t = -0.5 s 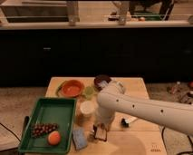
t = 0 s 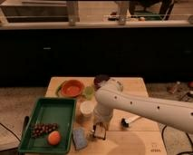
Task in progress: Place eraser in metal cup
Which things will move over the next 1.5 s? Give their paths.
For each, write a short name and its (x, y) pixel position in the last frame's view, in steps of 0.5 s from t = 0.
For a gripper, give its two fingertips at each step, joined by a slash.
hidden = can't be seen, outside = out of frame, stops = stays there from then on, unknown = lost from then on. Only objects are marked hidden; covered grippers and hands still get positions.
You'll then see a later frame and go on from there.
beige rectangular eraser: (100, 132) (99, 131) (97, 131) (96, 130)
robot's right gripper: (98, 124)/(97, 124) (97, 124)/(96, 124) (99, 125)/(91, 123) (106, 127)/(85, 120)

